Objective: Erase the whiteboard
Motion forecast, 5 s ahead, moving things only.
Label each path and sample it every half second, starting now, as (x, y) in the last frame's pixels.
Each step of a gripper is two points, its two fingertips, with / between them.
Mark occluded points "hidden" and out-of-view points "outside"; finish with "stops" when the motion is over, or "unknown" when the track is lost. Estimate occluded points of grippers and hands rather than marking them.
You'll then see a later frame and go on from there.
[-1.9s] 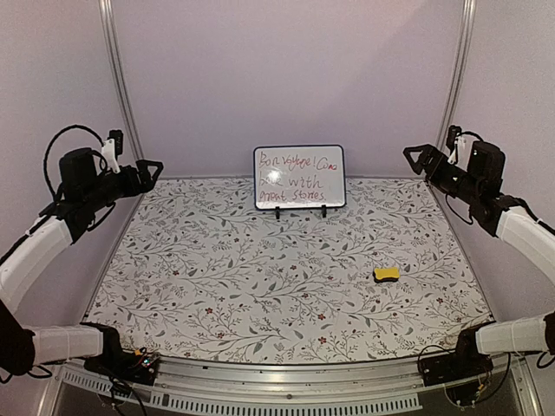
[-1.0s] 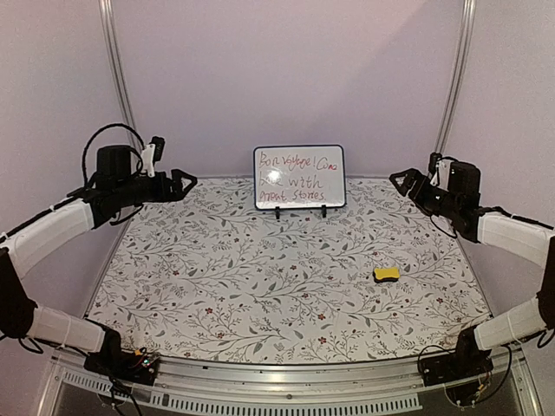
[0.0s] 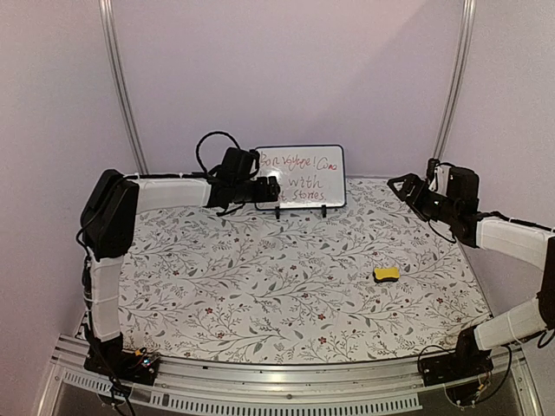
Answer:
whiteboard with red writing: (299, 177) (299, 177) (299, 177) (299, 177) (301, 177) (291, 182) (276, 196) (287, 213) stops
robot's left gripper: (251, 192)/(278, 189) (260, 211)/(283, 209) (269, 208)/(285, 208) (270, 215)/(278, 215) (270, 211)/(274, 211) (259, 217)/(263, 217) (244, 241)/(248, 241) (257, 256)/(261, 256) (248, 258)/(270, 258) (253, 248)/(284, 248) (251, 242)/(284, 243)
robot's right gripper: (388, 182)/(405, 198) (386, 189)/(402, 205) (383, 192)/(399, 207) (381, 195)/(398, 211) (380, 197)/(397, 212) (380, 197)/(397, 212) (375, 199)/(393, 214) (362, 212)/(384, 227) (362, 221)/(386, 237) (362, 243)/(387, 258) (369, 258)/(398, 269)

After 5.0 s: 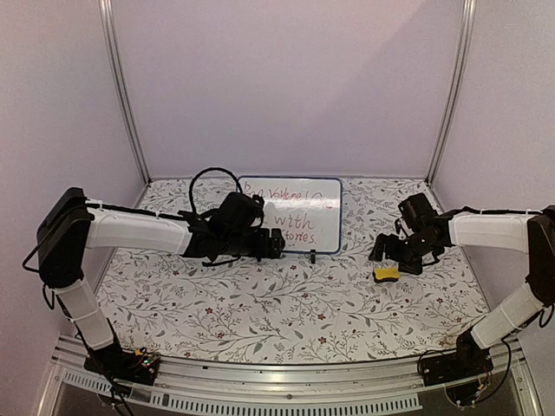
yellow and black eraser: (386, 275) (376, 274) (339, 277) (339, 277) (339, 277) (334, 281) (328, 285) stops
robot's left gripper: (251, 242)/(284, 243) (241, 230)/(276, 230) (239, 230)/(274, 231) (239, 232)/(274, 232) (237, 236)/(272, 236) (236, 236)/(271, 236) (235, 238)/(270, 238) stops
robot's right gripper: (369, 258)/(398, 269) (358, 264)/(385, 275) (326, 265)/(352, 270) (330, 255)/(357, 250) (321, 262)/(346, 259) (318, 280)/(340, 277) (314, 287)/(337, 281) (315, 286)/(341, 275) (317, 286)/(337, 277) (321, 286)/(333, 281) (323, 284)/(329, 281)

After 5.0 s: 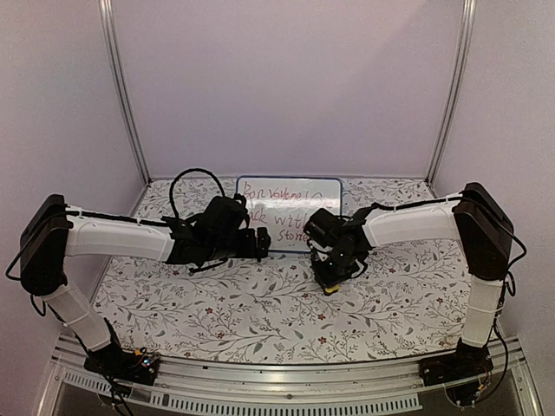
whiteboard with red writing: (289, 215) (289, 215) (289, 215) (289, 215) (289, 215) (289, 215) (289, 216) (296, 218) (296, 225) (293, 231) (293, 231)
yellow and black eraser: (329, 283) (315, 258) (311, 223) (320, 211) stops
robot's left gripper: (234, 240)/(269, 240) (209, 196)/(243, 192) (201, 172)/(225, 168) (221, 180)/(231, 176) (229, 183)/(234, 180) (235, 185)/(238, 183) (236, 185)/(237, 184) (241, 190)/(242, 190) (244, 207)/(245, 207) (240, 223)/(243, 221) (221, 164)/(238, 160)
robot's right gripper: (323, 284)/(329, 281) (312, 259)/(318, 257) (309, 225)/(315, 222) (320, 209)/(326, 207) stops

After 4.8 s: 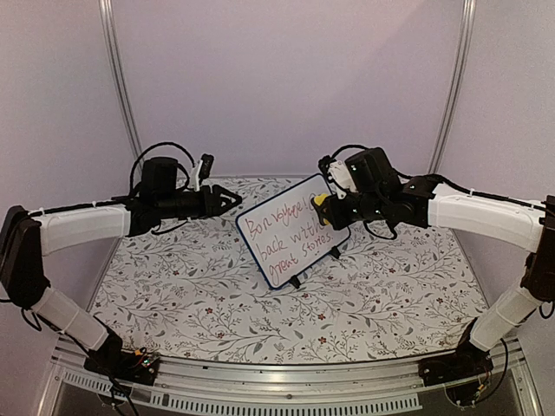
yellow and black eraser: (323, 209) (317, 205) (310, 205) (299, 211) (290, 207) (275, 201) (269, 210) (266, 215) (263, 219) (259, 220) (257, 223)
robot's left gripper: (231, 203)/(241, 200) (220, 177)/(242, 172) (227, 193)/(246, 186) (232, 195)/(246, 190) (228, 204)/(241, 200) (240, 221)/(244, 220) stops
robot's right gripper: (320, 211)/(326, 208) (317, 207)/(323, 204) (308, 211)/(314, 208) (298, 214)/(303, 211) (290, 211)/(295, 208) (272, 203)/(277, 199) (267, 213)/(272, 210) (263, 218)/(269, 215) (260, 220)/(265, 216) (257, 224)/(262, 220) (255, 226)/(260, 222)

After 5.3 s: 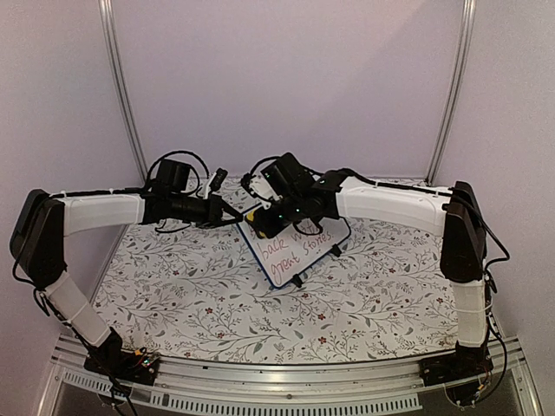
yellow and black eraser: (257, 224) (257, 228) (259, 237) (255, 231) (254, 228) (255, 227) (260, 224) (260, 224) (258, 222) stops
robot's right gripper: (254, 227)/(260, 223) (255, 231)/(260, 227) (259, 240)/(264, 236) (256, 234)/(261, 230) (253, 229)/(259, 225) (255, 227)/(261, 223) (260, 226)/(266, 222) (258, 225)/(264, 221) stops

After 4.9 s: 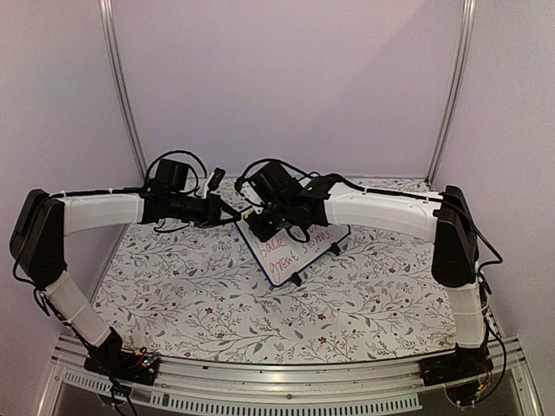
yellow and black eraser: (255, 224) (258, 222) (259, 220) (259, 220) (259, 221) (260, 226) (266, 242) (258, 234) (262, 242) (265, 248) (256, 232)
robot's right gripper: (255, 225)/(261, 220) (258, 222)/(264, 218) (258, 222)/(264, 218) (258, 222)/(264, 218) (257, 223)/(263, 219) (257, 228)/(263, 224) (265, 246)/(270, 241) (257, 238)/(263, 233) (256, 236)/(262, 231) (265, 251)/(271, 247) (254, 231)/(260, 227)

